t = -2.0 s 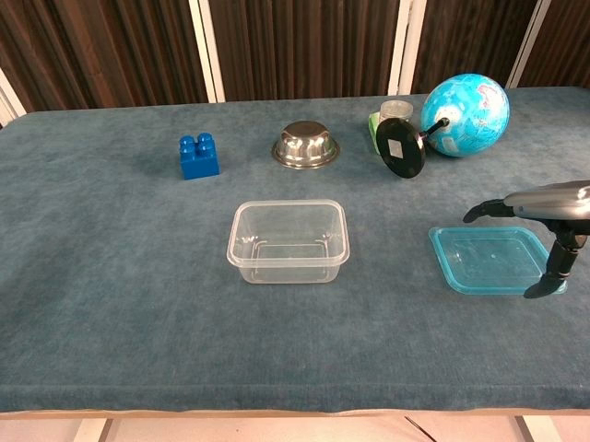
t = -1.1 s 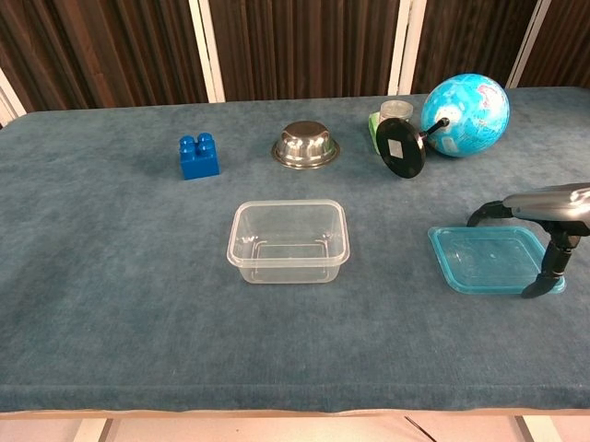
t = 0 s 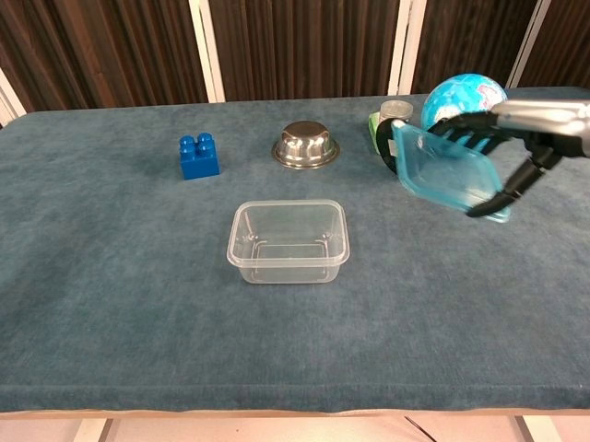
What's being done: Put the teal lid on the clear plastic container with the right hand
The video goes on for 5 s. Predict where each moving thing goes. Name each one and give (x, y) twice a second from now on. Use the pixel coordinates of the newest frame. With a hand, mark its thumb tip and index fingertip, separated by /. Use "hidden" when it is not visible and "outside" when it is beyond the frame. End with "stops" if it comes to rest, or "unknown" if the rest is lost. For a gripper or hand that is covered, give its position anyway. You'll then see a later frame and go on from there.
teal plastic lid: (449, 171) (347, 173) (315, 198) (302, 208) (294, 211) (289, 214) (289, 223) (290, 230) (295, 231) (299, 226) (299, 221)
clear plastic container: (289, 242) (289, 242) (289, 242) (289, 242) (289, 242) (289, 242) (289, 244) (290, 244) (294, 241) (298, 233) (299, 230)
right robot hand: (467, 214)/(428, 132) (363, 214)/(339, 138) (328, 240)/(311, 161) (313, 250)/(299, 171) (304, 253)/(293, 174) (299, 257)/(287, 179) (297, 265)/(284, 187) (300, 271)/(284, 194) (307, 271)/(288, 193) (315, 268)/(292, 183) (320, 258)/(297, 175)

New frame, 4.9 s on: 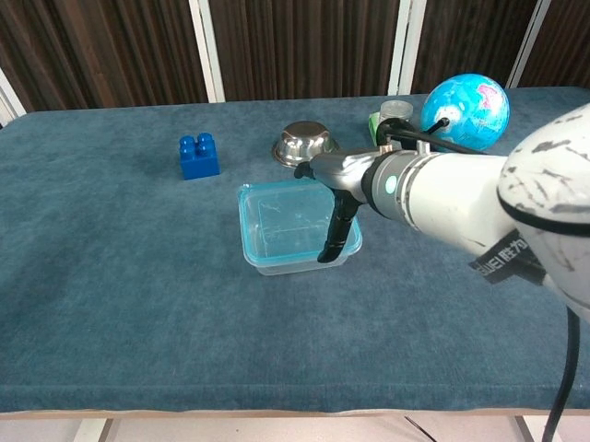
right robot hand: (319, 261)/(296, 177) (324, 249)/(300, 170) (344, 213)/(324, 180) (343, 219)/(322, 192) (342, 224)/(320, 199) (327, 207)/(304, 181) (284, 228)/(264, 203) (280, 229)/(263, 207) (281, 229)/(263, 210) (293, 226)/(272, 210) (306, 236)/(280, 223)

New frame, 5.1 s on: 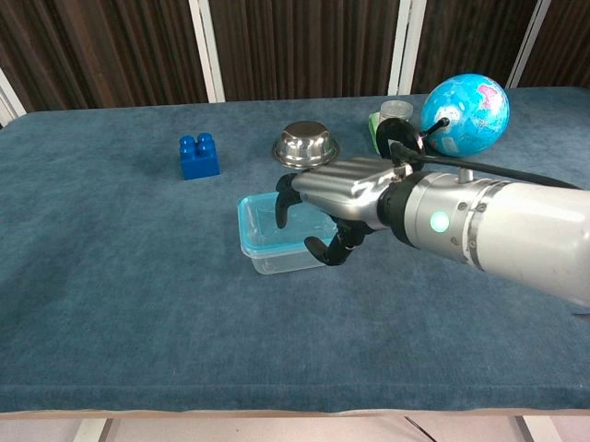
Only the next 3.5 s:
right robot hand: (307, 239)/(281, 227) (291, 253)/(266, 240) (292, 246)/(267, 234) (295, 251)/(269, 237) (297, 255)/(269, 240) (296, 256)/(269, 241) (323, 241)/(292, 214) (422, 190)/(372, 118)

